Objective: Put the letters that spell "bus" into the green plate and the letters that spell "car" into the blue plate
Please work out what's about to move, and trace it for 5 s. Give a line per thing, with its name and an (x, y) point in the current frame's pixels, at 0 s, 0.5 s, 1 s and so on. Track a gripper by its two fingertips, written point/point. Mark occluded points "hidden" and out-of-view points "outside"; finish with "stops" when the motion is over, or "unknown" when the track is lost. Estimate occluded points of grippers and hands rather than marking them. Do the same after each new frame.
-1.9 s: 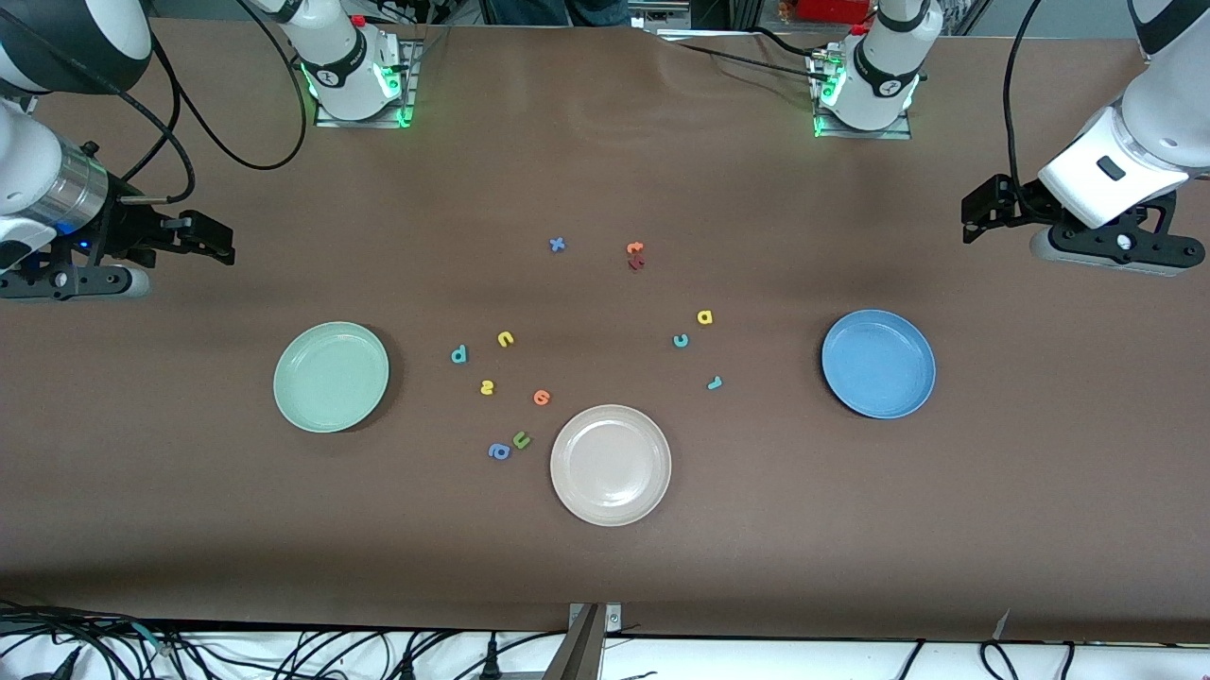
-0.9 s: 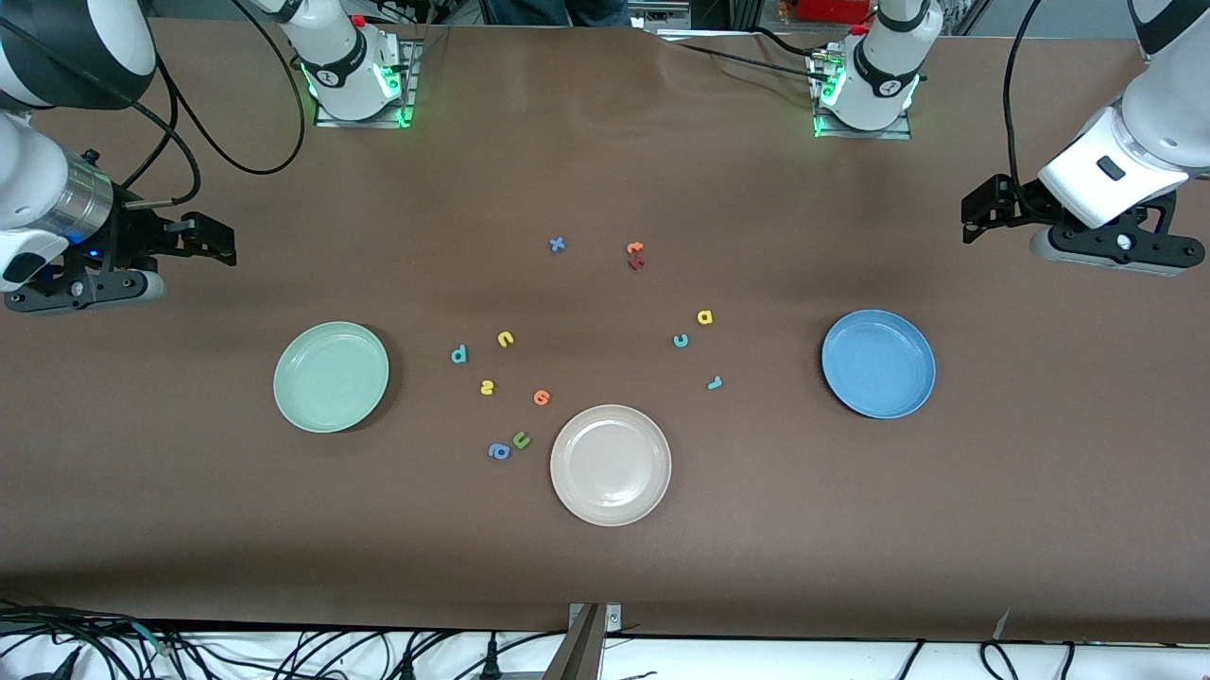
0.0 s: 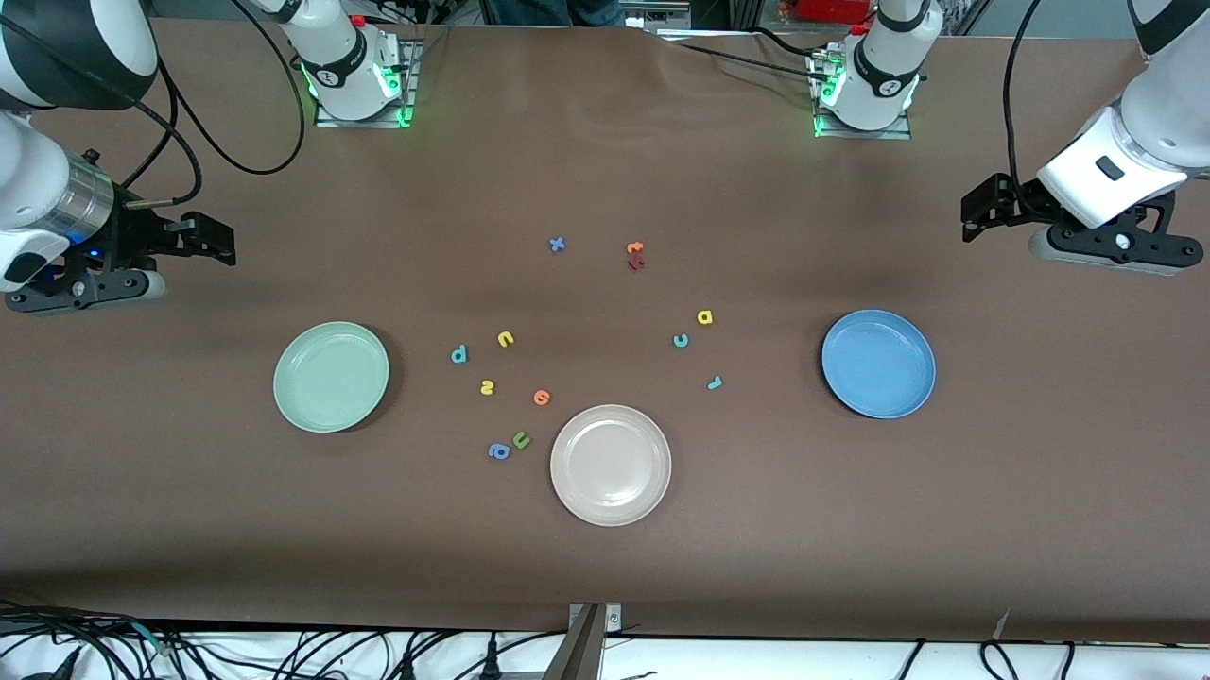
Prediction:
robot's left gripper: (968, 234)/(1044, 245) (967, 230)/(1043, 241) (969, 228)/(1045, 239) (969, 228)/(1045, 238) (969, 228)/(1045, 238) (968, 228)/(1044, 238) (965, 227)/(1041, 238) (878, 260)/(940, 276) (759, 327)/(811, 347) (694, 321)/(741, 337) (690, 311)/(732, 321)
robot's right gripper: (159, 269)/(231, 259) (158, 270)/(230, 259) (158, 270)/(230, 260) (158, 270)/(230, 260) (158, 270)/(230, 260) (159, 270)/(231, 260) (159, 270)/(231, 260) (159, 270)/(231, 260) (152, 271)/(225, 261) (166, 282)/(236, 272) (238, 328)/(304, 313)

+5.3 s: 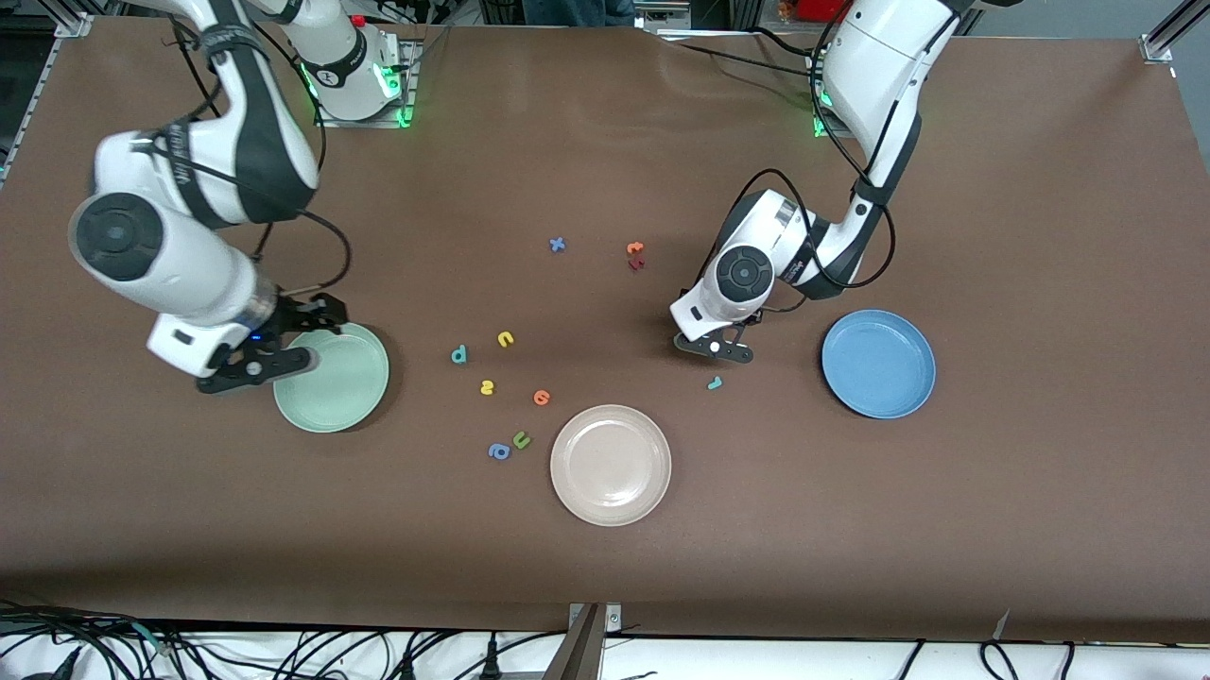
robot's left gripper: (697, 309)/(730, 317) (698, 314)/(719, 319) (702, 317)/(716, 321) (780, 331)/(796, 335) (872, 352)/(888, 357) (828, 346)/(869, 361) (719, 335)/(769, 345) (674, 347)/(710, 350) (658, 336)/(692, 337) (669, 339)/(684, 339) (682, 342)/(696, 342)
robot's right gripper: (271, 345)/(334, 329) (365, 347)/(421, 335) (413, 354)/(463, 339) (431, 361)/(474, 343) (436, 359)/(476, 347) (437, 355)/(476, 347) (449, 354)/(469, 351) (454, 354)/(468, 351) (418, 353)/(433, 350) (337, 367)/(352, 361) (320, 377)/(339, 368)

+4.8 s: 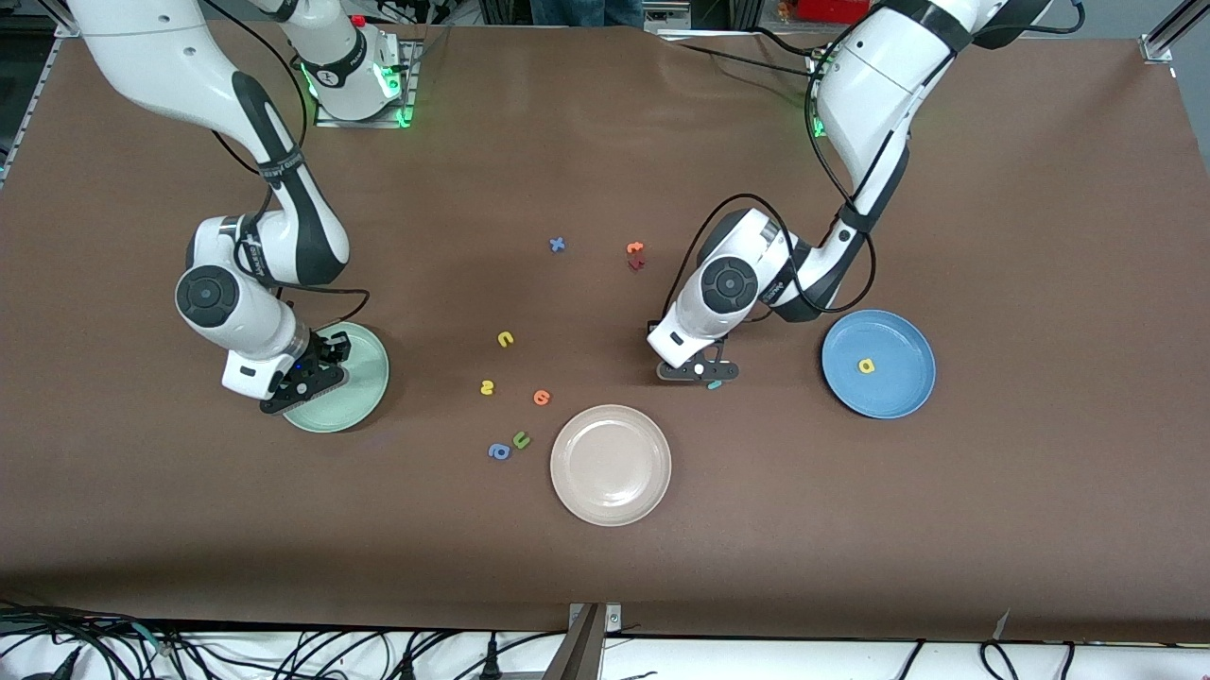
robot's left gripper: (670, 339)/(684, 339) (729, 349)/(744, 349) (816, 352)/(832, 353) (815, 351)/(855, 359) (737, 371)/(788, 389) (711, 369)/(752, 397) (703, 372)/(735, 396) (712, 384)/(719, 390) (739, 391)/(745, 396) (850, 389)/(858, 394) (863, 371)/(882, 382)
robot's right gripper: (323, 375)/(338, 368) (309, 381)/(347, 364) (367, 368)/(417, 358) (435, 371)/(481, 370) (467, 376)/(506, 385) (461, 384)/(495, 392) (468, 388)/(495, 394) (474, 391)/(495, 395) (480, 393)/(494, 395) (477, 394)/(490, 395) (456, 401)/(468, 401)

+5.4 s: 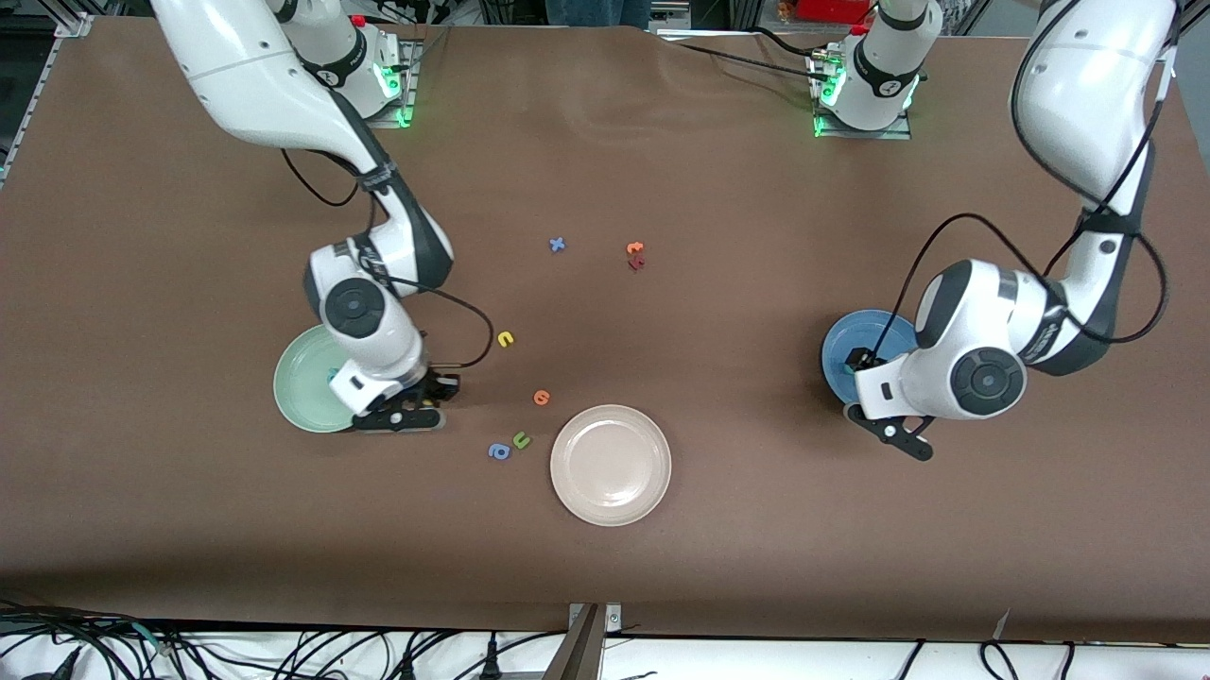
robot's left gripper: (859, 367)/(903, 392) (901, 331)/(966, 352) (950, 254)/(1028, 264) (969, 239)/(1047, 239) (970, 226)/(1049, 227) (983, 232)/(1061, 231) stops
robot's right gripper: (425, 403)/(437, 402) (341, 415)/(354, 411) (330, 394)/(354, 386) (353, 386)/(406, 378) (442, 364)/(492, 359) (481, 347)/(527, 327) (486, 345)/(528, 322) (486, 348)/(518, 331) (490, 348)/(517, 334) (497, 347)/(509, 340) (449, 361)/(461, 355)

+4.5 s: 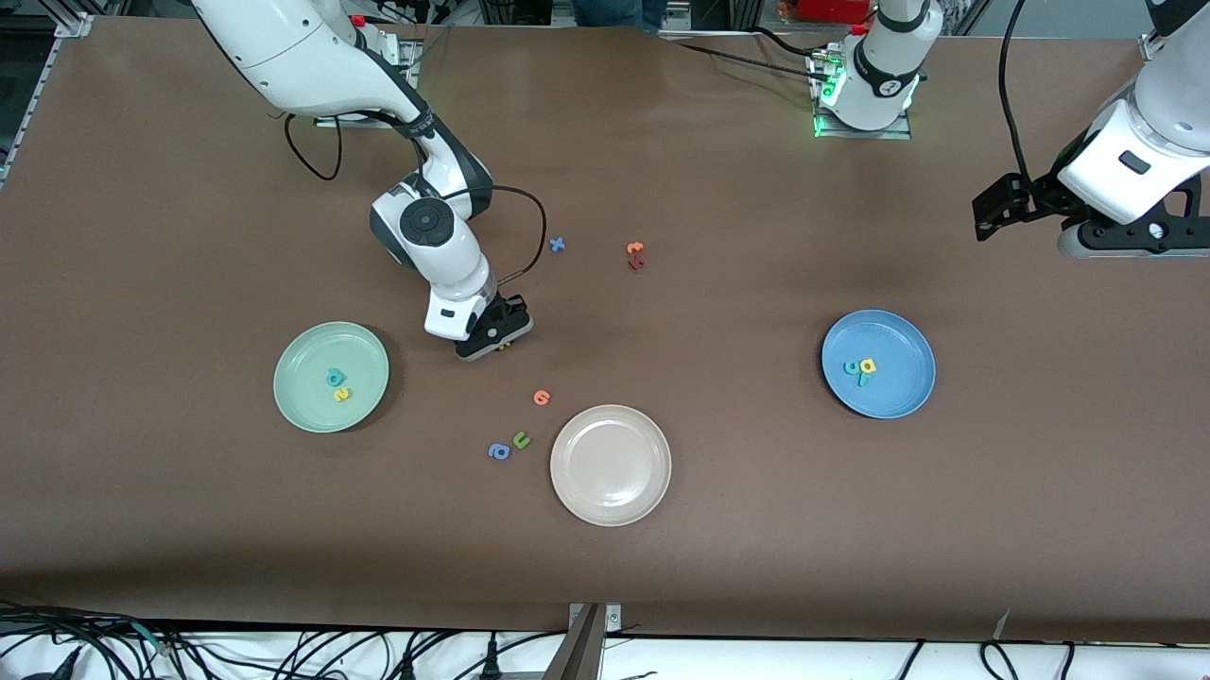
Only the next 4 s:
yellow letter u: (505, 338) hidden hidden hidden hidden (354, 376) stops
robot's right gripper: (497, 347)/(509, 340) (450, 361)/(463, 355) (367, 374)/(379, 366) (334, 374)/(347, 365) (305, 378)/(348, 353) (208, 361)/(267, 335) (132, 341)/(205, 315) (97, 334)/(177, 309) (124, 263)/(202, 239)

